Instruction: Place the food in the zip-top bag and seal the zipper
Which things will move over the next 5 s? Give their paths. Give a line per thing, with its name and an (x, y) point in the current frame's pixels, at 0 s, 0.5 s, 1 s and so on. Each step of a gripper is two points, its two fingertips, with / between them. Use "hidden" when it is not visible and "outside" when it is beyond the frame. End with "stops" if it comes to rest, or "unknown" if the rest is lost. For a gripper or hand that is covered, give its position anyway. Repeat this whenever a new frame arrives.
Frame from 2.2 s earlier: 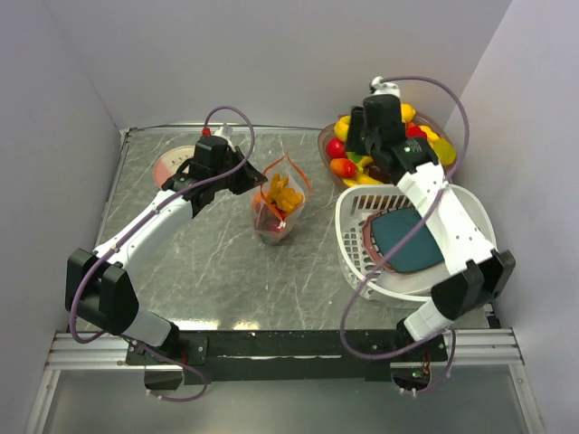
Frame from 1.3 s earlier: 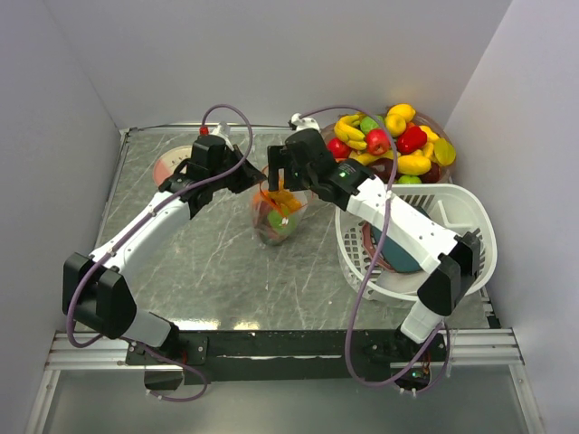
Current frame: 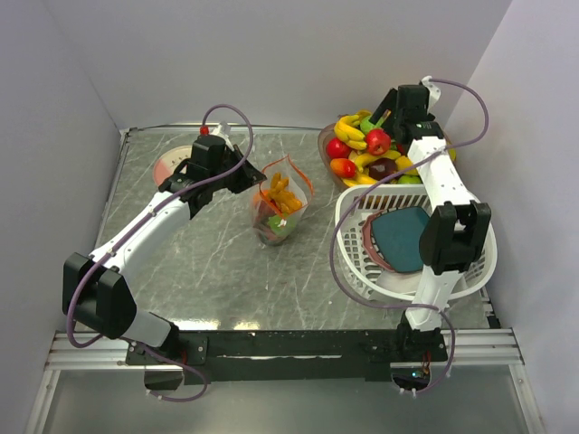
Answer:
red apple: (377, 141) (377, 141) (376, 142) (376, 143) (379, 144) (384, 141) (364, 141) (294, 172) (278, 193) (273, 202) (273, 202)
robot's right gripper: (378, 119)/(402, 135) (371, 125)/(393, 142) (371, 127)/(392, 143) (372, 130)/(392, 146) (371, 137)/(390, 151) (379, 131)/(399, 146) (346, 132)/(371, 144) (275, 176)/(302, 178) (273, 180)/(304, 180) (345, 130)/(374, 138) (380, 117)/(404, 130)

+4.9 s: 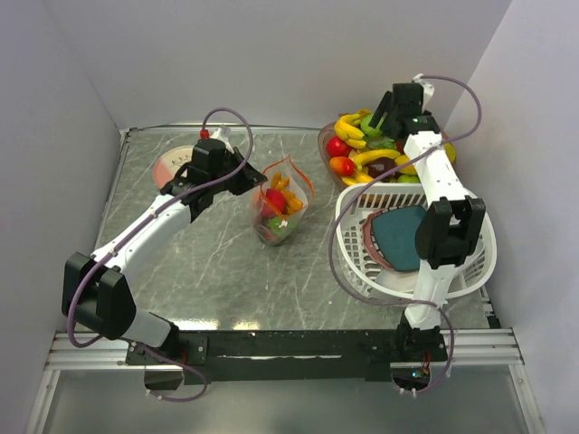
round bumpy green fruit: (372, 125) (372, 123) (372, 122) (374, 122) (375, 122) (382, 123) (373, 123) (330, 148) (291, 187) (292, 202) (292, 204)
robot's right gripper: (377, 124)/(401, 136) (368, 109)/(388, 125) (364, 112)/(382, 130) (365, 116)/(380, 133) (367, 121)/(379, 135) (375, 120)/(388, 135) (374, 121)/(389, 136) (317, 143)/(337, 150) (280, 194)/(303, 194) (284, 180)/(314, 179) (367, 140)/(396, 152)

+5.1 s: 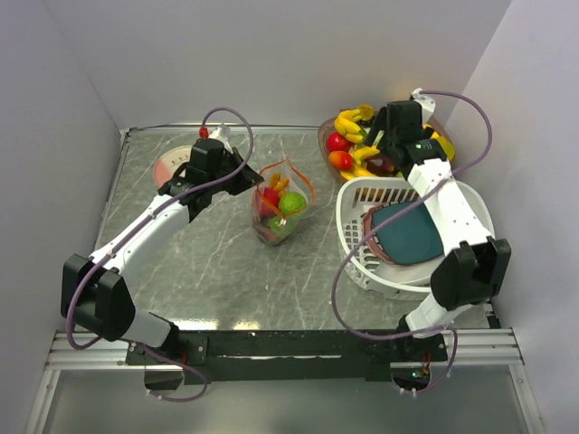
yellow mango: hidden (411, 161) (411, 161) (410, 161) (409, 161) (409, 159) (410, 154) (412, 147) (404, 139) (364, 138) (306, 158)
robot's right gripper: (374, 140)/(402, 152) (394, 138)/(415, 154) (404, 148)/(424, 165) (411, 146)/(431, 163) (408, 150)/(427, 166) (413, 153)/(422, 160) (416, 142)/(426, 150) (418, 135)/(429, 143) (422, 127)/(434, 136) (381, 120)/(394, 128) (309, 147)/(324, 150)

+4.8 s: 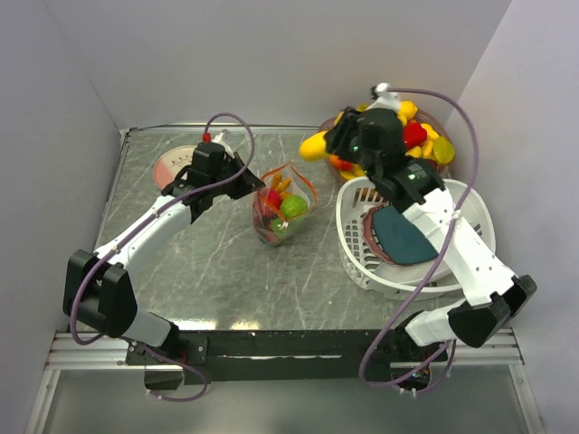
clear zip-top bag with orange zipper: (283, 203) (280, 205) (277, 207) (277, 206) (277, 205) (273, 194) (272, 199) (282, 210) (288, 213) (294, 212) (296, 212)
green pepper: (280, 226) (280, 226) (280, 227) (280, 228) (280, 228) (280, 223) (276, 228) (287, 240) (291, 241) (296, 242) (297, 242)
red apple: (268, 202) (264, 203) (260, 207) (261, 209) (261, 209) (259, 202) (258, 208) (269, 216) (275, 216) (283, 216) (287, 216)
round bumpy green fruit: (293, 207) (292, 208) (290, 206) (290, 207) (290, 207) (283, 201) (284, 201) (292, 205) (302, 208) (310, 209) (313, 209)
yellow mango: (318, 146) (283, 185) (276, 187) (277, 187) (278, 186) (275, 179) (266, 184) (278, 192) (285, 193) (292, 194) (295, 194)
robot's left gripper: (264, 184)/(264, 184) (264, 184)/(264, 184) (264, 182)/(264, 182) (263, 182)/(263, 182) (261, 181)/(261, 181) (256, 175)/(256, 175) (248, 175)/(248, 175) (264, 186)/(264, 186) (275, 181)/(275, 181) (289, 181)/(289, 181) (293, 181)/(293, 181)
robot's right gripper: (329, 135)/(343, 139) (286, 171)/(301, 171) (275, 179)/(290, 178) (269, 182)/(297, 179) (305, 186)/(323, 186) (294, 184)/(294, 184) (293, 182)/(293, 182) (295, 185)/(295, 185) (296, 193)/(313, 191) (301, 213)/(317, 214) (300, 231)/(310, 232)

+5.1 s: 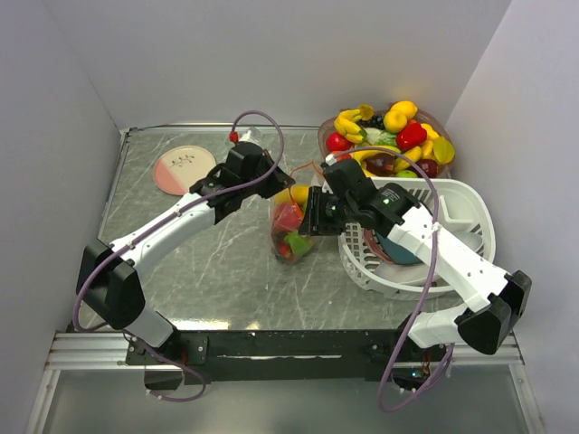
robot's left gripper: (293, 181)/(293, 181) (295, 182)/(295, 182) (299, 184)/(299, 184) (301, 185)/(301, 185) (273, 204)/(297, 200) (286, 234)/(308, 242) (293, 228)/(313, 237) (303, 229)/(318, 237) (311, 233)/(313, 234) (311, 235)/(311, 235) (312, 242)/(312, 242)
robot's right gripper: (300, 231)/(310, 232) (303, 233)/(312, 234) (307, 234)/(315, 235) (313, 230)/(316, 231) (313, 231)/(315, 231) (312, 229)/(313, 230) (314, 229)/(316, 230) (314, 229)/(315, 229) (313, 228)/(315, 229) (311, 226)/(313, 227) (318, 214)/(320, 215)

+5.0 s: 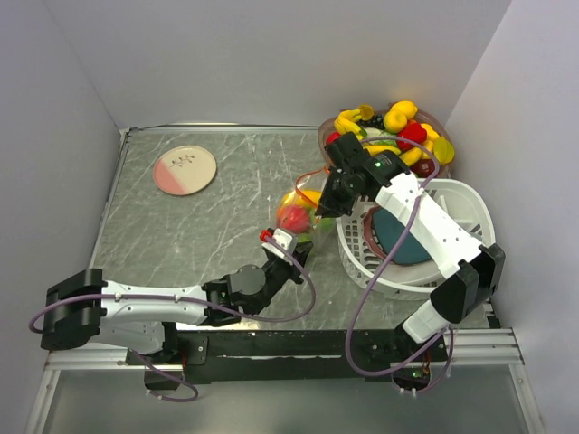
clear zip-top bag with orange zipper: (303, 214) (302, 211) (300, 211) (300, 212) (301, 217) (303, 226) (297, 226) (287, 218) (281, 211) (275, 207) (265, 218)
green pepper: (305, 241) (306, 240) (305, 239) (304, 241) (305, 247) (302, 251) (295, 248) (285, 242) (284, 234) (288, 224) (280, 218)
red apple: (293, 219) (291, 216) (288, 216) (288, 217) (287, 220) (288, 220) (281, 218) (270, 213) (266, 209) (259, 211) (251, 230)
round bumpy green fruit: (319, 213) (319, 212) (316, 210) (316, 212) (315, 218) (314, 224) (308, 219) (297, 213) (292, 206) (281, 199) (259, 207)
yellow mango: (302, 199) (299, 195) (297, 195) (297, 197) (296, 200) (300, 205) (300, 202) (291, 195) (282, 191) (264, 187) (246, 204)
robot's left gripper: (312, 242)/(312, 242) (304, 231)/(323, 239) (301, 225)/(318, 230) (303, 221)/(310, 222) (301, 227)/(301, 227) (293, 229)/(293, 229) (273, 231)/(273, 231) (257, 235)/(257, 235) (252, 230)/(270, 229) (217, 215)/(242, 203) (200, 214)/(227, 195)
robot's right gripper: (318, 215)/(320, 215) (316, 213)/(317, 213) (313, 216)/(314, 217) (311, 218)/(312, 219) (305, 219)/(306, 219) (309, 206)/(311, 206) (315, 187)/(316, 188) (315, 167)/(316, 168) (314, 151)/(315, 152) (264, 155)/(265, 156) (217, 172)/(238, 176)

